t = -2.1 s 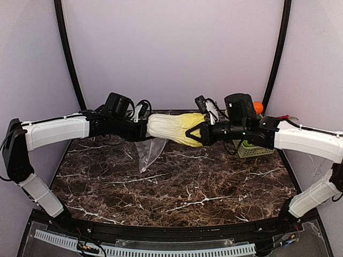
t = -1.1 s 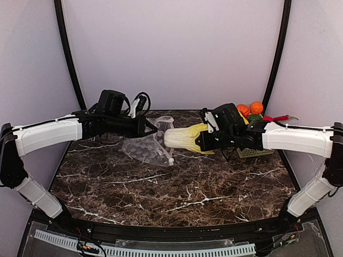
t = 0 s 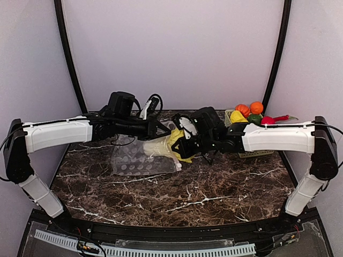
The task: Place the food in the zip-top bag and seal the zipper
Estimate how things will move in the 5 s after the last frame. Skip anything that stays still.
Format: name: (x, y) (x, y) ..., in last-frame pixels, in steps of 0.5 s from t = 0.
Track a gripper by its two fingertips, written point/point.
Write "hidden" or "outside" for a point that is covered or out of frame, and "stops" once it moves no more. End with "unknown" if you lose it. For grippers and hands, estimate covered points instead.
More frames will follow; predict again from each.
clear zip-top bag: (144, 152) (138, 148) (137, 152) (140, 154) (139, 154) (139, 154) (138, 154) (138, 154) (137, 154) (134, 154) (137, 153)
yellow and white napa cabbage: (170, 146) (165, 141) (159, 148) (165, 150) (167, 150) (166, 151) (165, 151) (165, 151) (161, 153) (158, 155) (157, 152)
robot's left gripper: (170, 133)/(170, 133) (171, 130)/(171, 130) (171, 133)/(171, 133) (165, 132)/(165, 132) (164, 132)/(164, 131) stops
robot's right gripper: (173, 148)/(174, 147) (168, 143)/(169, 143) (161, 148)/(162, 148) (165, 147)/(175, 139) (189, 142)/(200, 142) (190, 157)/(197, 159) (195, 153)/(205, 157) (189, 154)/(199, 157) (173, 153)/(181, 155) (168, 156)/(174, 157) (167, 158)/(167, 158)

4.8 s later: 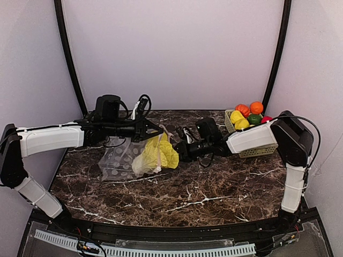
clear zip-top bag: (133, 154) (141, 152) (164, 123) (167, 119) (156, 128) (160, 139) stops
yellow and white napa cabbage: (156, 155) (159, 149) (165, 124) (167, 132) (151, 140) (157, 148) stops
robot's left gripper: (163, 131)/(163, 131) (153, 128)/(153, 128) (148, 100)/(148, 100) (151, 93)/(151, 93) (152, 96)/(152, 95) (153, 114)/(153, 114) (152, 110)/(152, 110) (150, 112)/(150, 112) stops
robot's right gripper: (167, 157)/(171, 158) (172, 151)/(172, 151) (180, 114)/(180, 114) (182, 105)/(183, 105) (183, 124)/(184, 124) (199, 115)/(217, 117) (248, 124)/(268, 130) (264, 133)/(281, 143) (258, 131)/(273, 141) (255, 133)/(268, 142) (257, 132)/(268, 140)

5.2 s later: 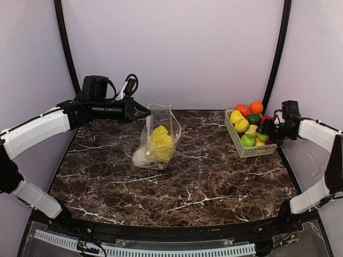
green pear: (264, 135) (225, 110) (171, 117) (162, 126) (166, 140) stops
robot's right gripper: (257, 130)/(269, 138) (218, 109)/(230, 111) (162, 126)/(174, 118) (155, 132)/(169, 124) (155, 133)/(172, 124) (159, 127)/(176, 118) (202, 112)/(223, 109) (249, 124)/(269, 128) (266, 131)/(284, 136) (264, 135)/(281, 139) (264, 135)/(279, 139)

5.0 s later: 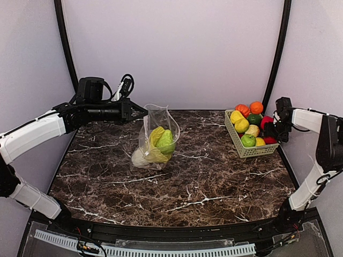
red tomato: (267, 124) (264, 122) (257, 117) (193, 109) (165, 123) (159, 128) (159, 140) (156, 143) stops
robot's right gripper: (264, 135)/(279, 139) (265, 135)/(278, 138) (249, 116)/(263, 119) (187, 113)/(197, 108) (158, 129)/(171, 121) (153, 134)/(168, 125) (151, 133)/(170, 123) (159, 125)/(179, 114) (209, 113)/(230, 109) (239, 113)/(258, 114) (242, 105)/(259, 108)

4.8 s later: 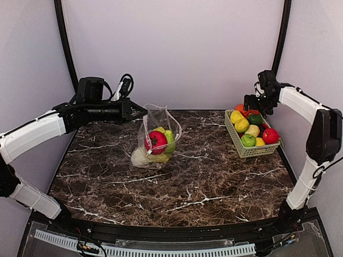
green pear: (168, 142) (168, 142) (169, 144) (169, 144) (169, 144) (170, 145) (171, 144) (170, 142) (169, 136) (168, 135) (169, 138)
small orange pumpkin: (242, 111) (242, 111) (242, 111) (242, 112) (242, 108) (243, 85) (196, 95) (156, 121) (156, 121) (156, 122) (156, 125)
robot's right gripper: (244, 108)/(261, 111) (237, 103)/(254, 107) (235, 105)/(250, 109) (236, 107)/(249, 111) (237, 105)/(250, 109) (241, 77)/(254, 82) (194, 90)/(204, 88) (152, 120)/(166, 116) (152, 111)/(169, 107) (149, 120)/(171, 114) (165, 104)/(185, 100)

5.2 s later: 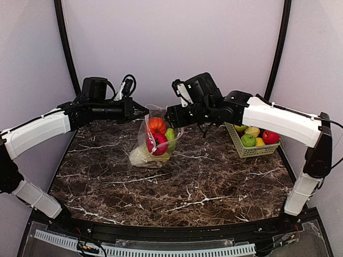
clear zip-top bag: (156, 138) (153, 138) (172, 123) (174, 129) (174, 135) (174, 136) (164, 145) (158, 149) stops
yellow and white napa cabbage: (151, 150) (148, 151) (183, 134) (181, 140) (178, 147) (178, 151) (160, 166) (154, 171) stops
green pear: (169, 140) (165, 141) (176, 126) (175, 131) (173, 137) (180, 136) (178, 152) (173, 152) (173, 149) stops
red tomato: (157, 144) (153, 145) (156, 129) (155, 132) (154, 135) (163, 131) (166, 137) (157, 141) (152, 145) (150, 149) (150, 149)
small orange pumpkin: (156, 126) (152, 127) (165, 111) (166, 116) (166, 122) (170, 122) (175, 137) (168, 139) (164, 138) stops
robot's left gripper: (148, 112)/(148, 112) (147, 112)/(147, 112) (142, 91)/(144, 90) (134, 122)/(144, 123) (136, 132)/(140, 135) (146, 127)/(146, 128) (157, 107)/(157, 108) (141, 119)/(142, 120) (136, 127)/(137, 128) stops
robot's right gripper: (166, 117)/(182, 113) (172, 126)/(172, 126) (166, 98)/(166, 98) (171, 110)/(171, 110) (170, 109)/(170, 109) (172, 109)/(172, 109) (202, 97)/(220, 102) (224, 114)/(245, 117) (241, 127)/(259, 131) (238, 123)/(253, 126) (239, 122)/(251, 125)

